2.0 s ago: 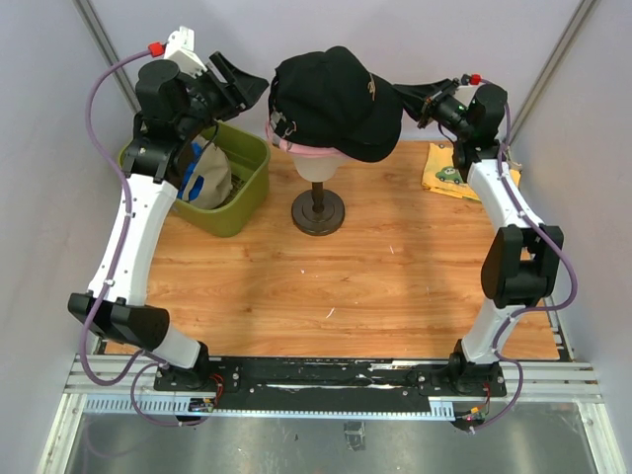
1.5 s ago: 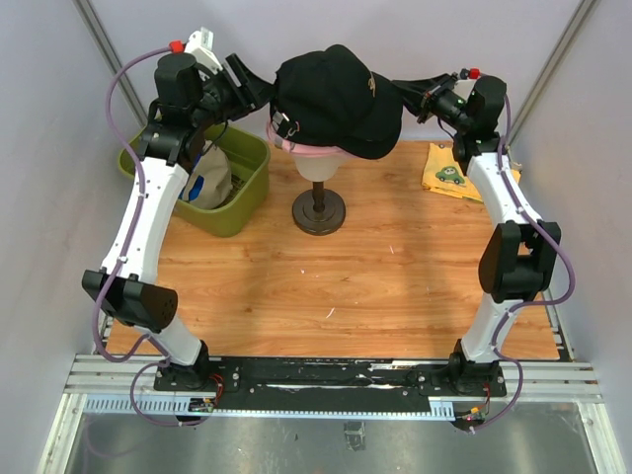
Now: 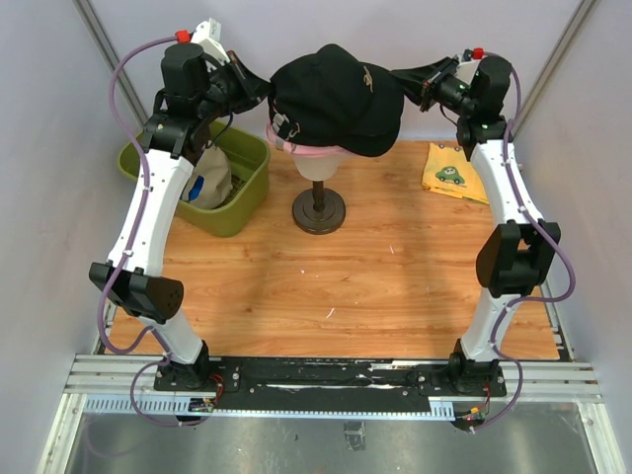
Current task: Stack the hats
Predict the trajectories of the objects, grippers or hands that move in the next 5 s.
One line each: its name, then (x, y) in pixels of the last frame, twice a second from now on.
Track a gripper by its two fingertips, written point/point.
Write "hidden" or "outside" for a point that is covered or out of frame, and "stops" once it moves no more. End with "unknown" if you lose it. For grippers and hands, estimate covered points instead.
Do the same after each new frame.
robot's left gripper: (270, 85)/(270, 85) (270, 87)/(270, 87) (277, 89)/(277, 89) (276, 95)/(276, 95) (273, 99)/(273, 99) (281, 89)/(281, 89) (280, 86)/(280, 86) (268, 93)/(279, 88) (263, 95)/(278, 88) (258, 97)/(274, 88) (256, 92)/(271, 81)
robot's right gripper: (392, 74)/(392, 76) (389, 74)/(389, 76) (384, 95)/(384, 97) (384, 98)/(384, 99) (382, 97)/(382, 98) (388, 110)/(388, 111) (390, 110)/(390, 111) (392, 114)/(394, 122) (394, 113)/(397, 122) stops

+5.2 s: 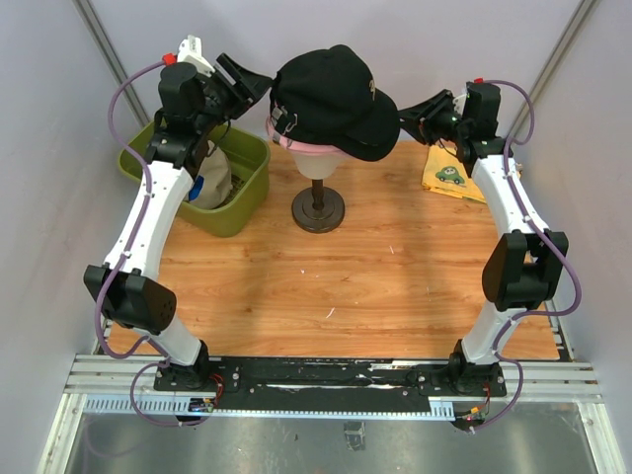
robot's left gripper: (257, 92)/(270, 79) (249, 84)/(263, 71) (209, 96)/(225, 79) (199, 154)/(217, 137) (190, 158)/(211, 142) (194, 157)/(215, 143) (207, 162)/(216, 157) (204, 141)/(208, 138) (201, 149)/(217, 138) (208, 159)/(215, 155) (215, 150)/(215, 150)
robot's right gripper: (396, 114)/(399, 123) (399, 113)/(402, 122) (408, 108)/(411, 117) (421, 120)/(426, 128) (408, 135)/(414, 142) (403, 141)/(410, 147) (406, 140)/(413, 146) (405, 144)/(413, 149) (408, 144)/(416, 149) (404, 149)/(413, 153) (404, 148)/(413, 153)

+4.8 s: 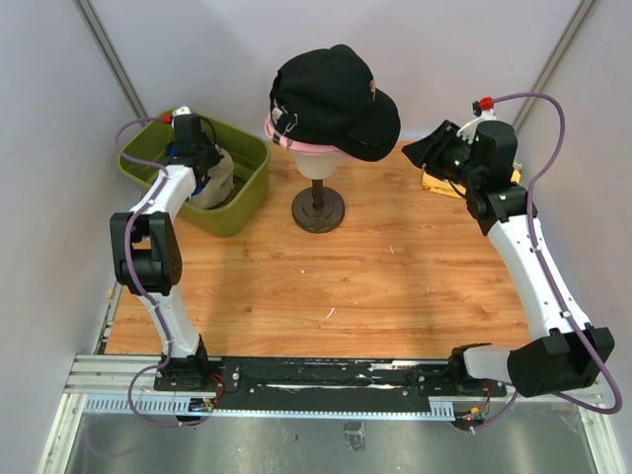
beige baseball cap: (209, 176) (213, 161) (215, 149) (211, 137) (213, 134) (228, 150) (237, 168) (237, 180) (230, 200) (220, 228) (216, 217)
robot's left gripper: (214, 156)/(214, 156) (208, 121)/(208, 121) (201, 117)/(201, 117) (187, 105)/(187, 105) (176, 90)/(176, 90) (181, 86)/(181, 86) (187, 84)/(187, 84) (183, 94)/(183, 94) (175, 123)/(175, 123) (164, 158)/(164, 158) (162, 135)/(162, 135)
robot's right gripper: (404, 148)/(413, 153) (410, 147)/(419, 151) (417, 144)/(427, 148) (423, 143)/(434, 147) (429, 134)/(440, 135) (413, 130)/(424, 130) (396, 115)/(395, 112) (323, 138)/(314, 134) (265, 154)/(253, 143) (228, 172)/(205, 156) (232, 165)/(197, 155)

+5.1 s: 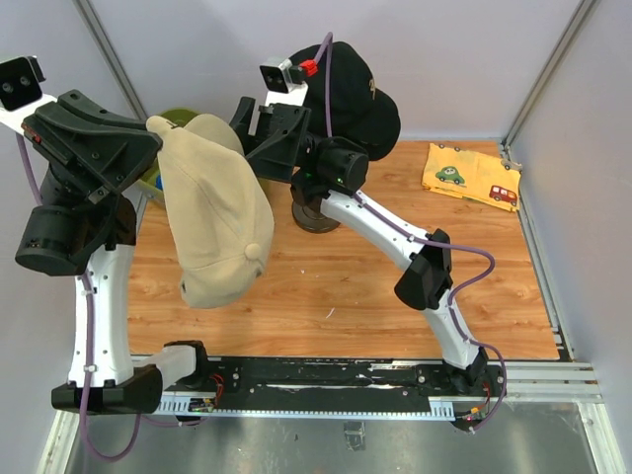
beige baseball cap: (215, 210) (208, 183) (202, 156) (208, 145) (214, 127) (272, 66) (294, 47) (315, 49) (321, 62) (327, 71) (327, 71)
robot's left gripper: (160, 127)/(160, 127) (152, 110)/(152, 110) (150, 78)/(150, 78) (154, 72)/(152, 72) (160, 72)/(144, 68) (178, 58)/(158, 50) (187, 57)/(172, 50) (203, 56)/(193, 48) (228, 69)/(224, 59) (253, 93)/(256, 82) (261, 91)/(272, 80)
robot's right gripper: (237, 163)/(204, 155) (247, 153)/(238, 152) (261, 132)/(259, 131) (269, 110)/(268, 110) (275, 103)/(274, 103) (347, 9)/(345, 10) (335, 23)/(334, 24) (370, 23)/(370, 24) (363, 47)/(362, 49) (370, 57)/(369, 59) (370, 58)/(369, 60)

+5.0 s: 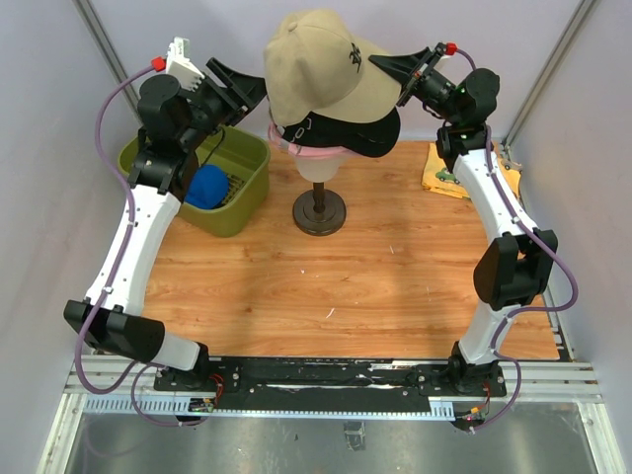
beige baseball cap: (327, 71) (328, 70) (328, 66) (341, 65) (346, 73) (347, 82) (347, 84) (346, 84) (343, 87) (341, 86) (338, 88)
robot's left gripper: (261, 91)/(272, 81) (268, 90)/(278, 83) (267, 77)/(267, 77) (271, 72)/(271, 72) (275, 73)/(275, 73) (280, 82)/(280, 82) (279, 83)/(279, 83) (278, 84)/(278, 84) (275, 84)/(275, 84) (274, 77)/(274, 77) (270, 85)/(270, 85)
robot's right gripper: (370, 58)/(369, 60) (371, 58)/(371, 59) (370, 53)/(370, 54) (391, 51)/(388, 54) (394, 62)/(388, 71) (401, 80)/(391, 95) (413, 78)/(401, 94) (401, 99)/(399, 101) stops

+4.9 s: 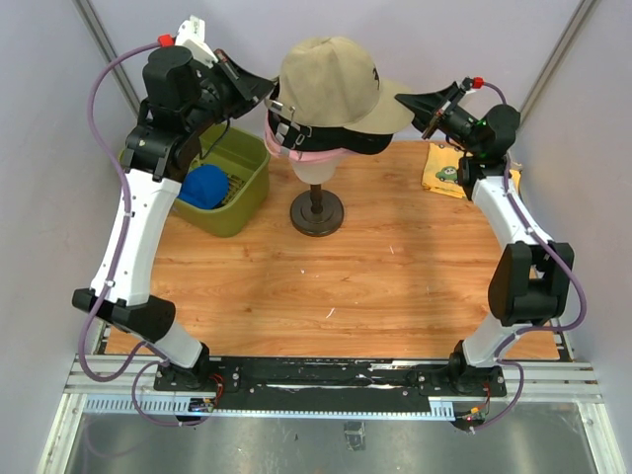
black baseball cap: (328, 109) (326, 107) (325, 106) (324, 106) (322, 106) (319, 107) stops
beige baseball cap: (339, 88) (337, 92) (336, 93) (334, 93) (331, 95) (329, 96) stops
pink cap: (313, 131) (312, 130) (311, 129) (311, 127) (308, 124) (306, 122) stops
robot's left gripper: (270, 82)/(270, 82) (271, 99)/(271, 99) (269, 108)/(269, 108) (270, 108)/(270, 108) (271, 101)/(271, 101) (265, 97)/(265, 97) (263, 93)/(263, 93) (254, 99)/(263, 92) (251, 100)/(262, 90) (245, 94)/(258, 81) (241, 91)/(254, 77)
robot's right gripper: (396, 97)/(396, 98) (393, 101)/(393, 102) (390, 96)/(390, 98) (387, 102)/(386, 104) (384, 113)/(383, 114) (380, 116)/(379, 117) (380, 116)/(378, 125) (381, 116)/(379, 127) (381, 118)/(379, 130) (387, 115)/(385, 131) (388, 114)/(386, 130)

